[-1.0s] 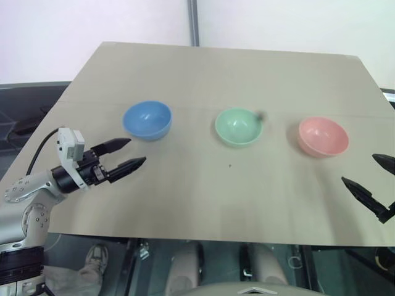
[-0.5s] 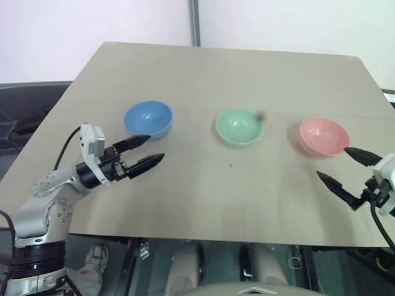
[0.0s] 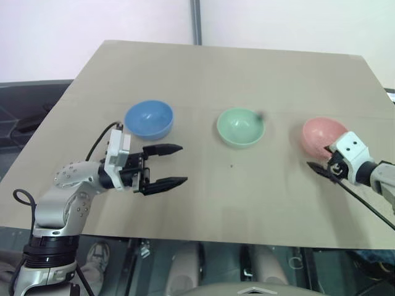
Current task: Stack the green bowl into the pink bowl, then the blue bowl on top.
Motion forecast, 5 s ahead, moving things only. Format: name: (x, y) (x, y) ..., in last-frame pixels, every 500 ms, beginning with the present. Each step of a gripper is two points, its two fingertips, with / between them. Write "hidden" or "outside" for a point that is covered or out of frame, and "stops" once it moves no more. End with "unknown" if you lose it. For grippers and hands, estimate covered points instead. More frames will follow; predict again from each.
pink bowl: (326, 138) (319, 129) (254, 171) (243, 160) stops
green bowl: (239, 128) (239, 128) (238, 126) (236, 120) (236, 120) (233, 120) (232, 120) (244, 112) (243, 139) (245, 156) (245, 156)
left gripper: (183, 148)/(188, 178) (189, 154)/(194, 186) (188, 156)/(192, 188) (188, 156)/(193, 188) (190, 152)/(195, 184) (189, 156)/(194, 188) (188, 159)/(193, 191) (185, 155)/(191, 186) (186, 139)/(192, 166) (167, 123)/(183, 144) (154, 128)/(165, 147)
right gripper: (325, 147)/(307, 162) (307, 146)/(299, 151) (249, 190)/(246, 201) (237, 152)/(232, 173) (262, 97)/(251, 115) (252, 109)/(251, 126) (248, 120)/(252, 132) (251, 131)/(253, 136) (254, 157)/(256, 167) (252, 133)/(252, 167) (261, 120)/(251, 154)

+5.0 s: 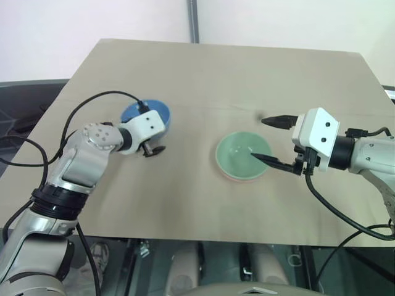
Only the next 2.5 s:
blue bowl: (147, 120) (154, 121) (201, 110) (241, 138) (245, 147) (246, 150)
left gripper: (154, 128)/(165, 147) (164, 133)/(170, 140) (196, 129)/(203, 139) (240, 146)/(233, 159) (226, 107)/(226, 131) (214, 89)/(221, 120)
right gripper: (261, 120)/(251, 154) (272, 122)/(258, 153) (289, 120)/(269, 152) (307, 150)/(285, 178) (305, 147)/(282, 173) (299, 146)/(278, 173)

